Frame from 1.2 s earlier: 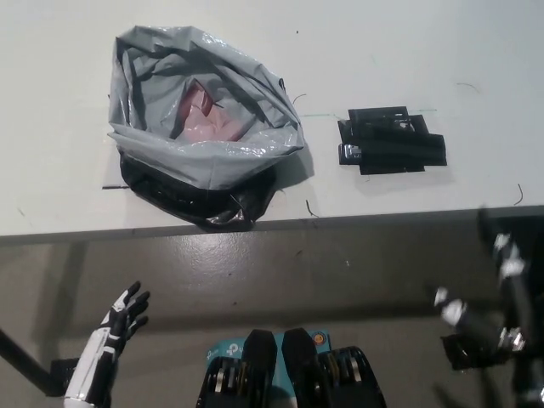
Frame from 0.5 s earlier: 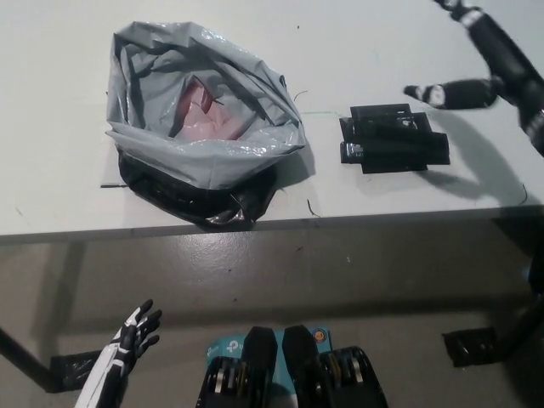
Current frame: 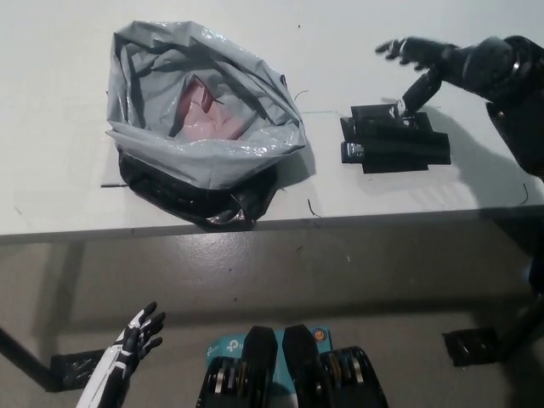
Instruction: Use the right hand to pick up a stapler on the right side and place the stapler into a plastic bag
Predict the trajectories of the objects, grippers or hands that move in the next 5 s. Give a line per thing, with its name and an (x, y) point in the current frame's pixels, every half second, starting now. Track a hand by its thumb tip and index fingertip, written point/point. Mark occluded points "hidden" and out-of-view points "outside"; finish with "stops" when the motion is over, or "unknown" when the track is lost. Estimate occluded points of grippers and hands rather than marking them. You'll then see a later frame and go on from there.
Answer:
black stapler: (394, 146) (394, 146) (394, 146) (394, 146) (393, 143) (396, 126) (421, 102) (423, 77) (349, 46) (257, 14) (218, 71)
left hand: (134, 329)/(156, 303) (145, 331)/(168, 301) (153, 332)/(176, 301) (157, 331)/(178, 300) (161, 326)/(180, 296) (164, 318)/(183, 289) (167, 317)/(185, 289) (169, 319)/(187, 290) (176, 323)/(189, 293) (184, 328)/(192, 295) (188, 325)/(196, 293)
right hand: (394, 115)/(376, 51) (406, 145)/(385, 89) (410, 174)/(392, 112) (408, 180)/(399, 122) (393, 159)/(402, 119) (388, 134)/(410, 107) (416, 99)/(436, 89) (424, 61)/(439, 73) (341, 35)/(360, 39) (238, 12)/(263, 0) (205, 70)/(220, 42)

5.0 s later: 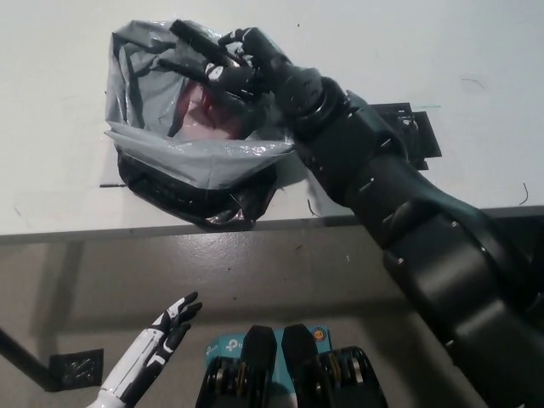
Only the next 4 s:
black stapler: (218, 71) (228, 118) (241, 131) stops
left hand: (188, 325)/(196, 293) (191, 320)/(201, 288) (197, 326)/(208, 287) (200, 324)/(211, 285) (200, 321)/(210, 286) (200, 311)/(210, 276) (194, 296)/(204, 264) (183, 278)/(190, 247) (182, 279)/(189, 247)
right hand: (205, 70)/(220, 42) (202, 116)/(213, 59) (211, 123)/(219, 54) (212, 59)/(231, 0) (251, 19)/(299, 0) (357, 124)/(409, 29) (396, 261)/(443, 156) (382, 275)/(432, 197) (373, 294)/(414, 225)

